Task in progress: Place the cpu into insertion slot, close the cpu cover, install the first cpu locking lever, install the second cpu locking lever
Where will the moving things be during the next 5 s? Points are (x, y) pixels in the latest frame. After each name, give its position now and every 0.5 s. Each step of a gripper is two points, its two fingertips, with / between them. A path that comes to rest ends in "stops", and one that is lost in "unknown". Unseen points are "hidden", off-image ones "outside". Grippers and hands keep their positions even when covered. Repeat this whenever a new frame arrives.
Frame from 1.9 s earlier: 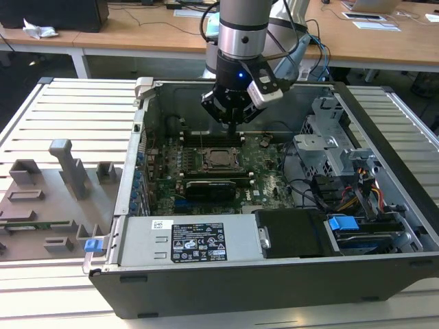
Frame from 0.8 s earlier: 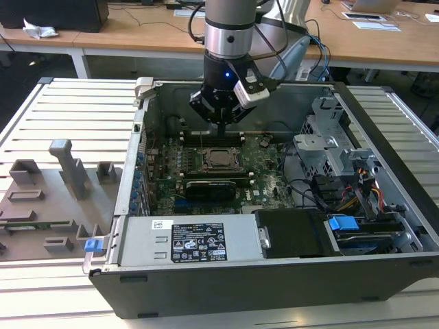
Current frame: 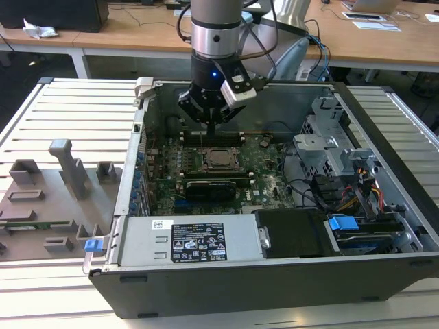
first metal cpu locking lever: (201, 140) (201, 140) (201, 140) (201, 140) (201, 140) (201, 140) (201, 140) (202, 140) (204, 140) (211, 141) (216, 142)
gripper: (211, 138)/(211, 138) (209, 138)/(208, 138) (207, 138)/(207, 138) (205, 138)/(205, 138) (202, 137)/(202, 137) (195, 131)/(195, 131) (195, 128)/(195, 128) (198, 127)/(198, 127) (201, 128)/(201, 128) (204, 128)/(204, 128) (206, 128)/(206, 128)

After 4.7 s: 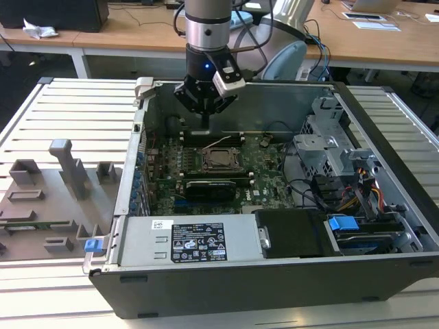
gripper: (205, 128)/(205, 128) (206, 128)/(206, 128) (206, 129)/(206, 129) (206, 131)/(206, 131) (204, 134)/(204, 134) (204, 134)/(203, 134) (204, 136)/(204, 136) (206, 137)/(206, 137) (207, 139)/(206, 138) (206, 141)/(206, 141) (206, 143)/(206, 143)

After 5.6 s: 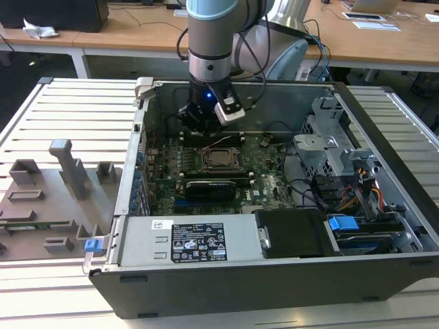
gripper: (207, 144)/(207, 144) (209, 144)/(209, 144) (213, 144)/(212, 144) (217, 145)/(217, 145) (223, 145)/(223, 145) (226, 146)/(226, 146) stops

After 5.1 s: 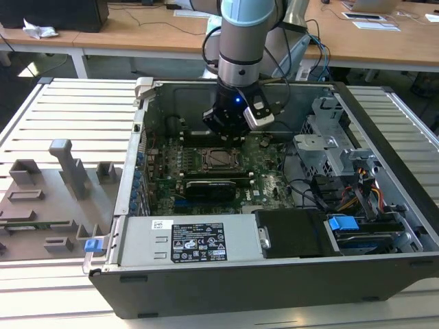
gripper: (229, 148)/(228, 148) (228, 154)/(228, 154) (228, 157)/(228, 157) (229, 154)/(229, 154) (229, 151)/(229, 151) (230, 148)/(229, 148) (230, 145)/(230, 145) (231, 142)/(230, 142) stops

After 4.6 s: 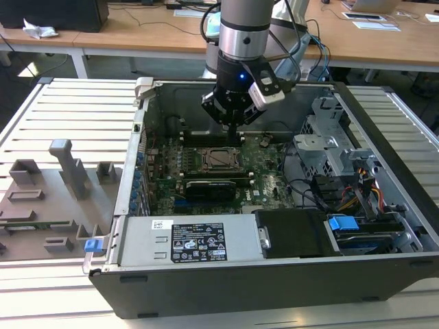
gripper: (231, 140)/(231, 140) (231, 140)/(231, 140) (231, 141)/(231, 141) (232, 146)/(232, 146) (233, 149)/(232, 149) (233, 151)/(233, 151) (233, 153)/(233, 153) (233, 155)/(233, 155) (233, 157)/(233, 157) (233, 160)/(232, 160) (232, 155)/(232, 155)

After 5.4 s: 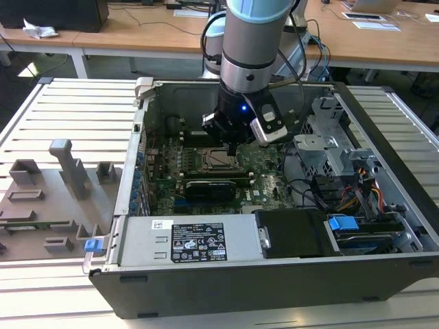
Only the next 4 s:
gripper: (232, 154)/(231, 154) (231, 161)/(230, 161) (224, 164)/(224, 164) (216, 168)/(216, 168) (210, 171)/(210, 171) (208, 172)/(208, 172) (204, 173)/(204, 173) (200, 173)/(200, 173) (199, 172)/(199, 172)

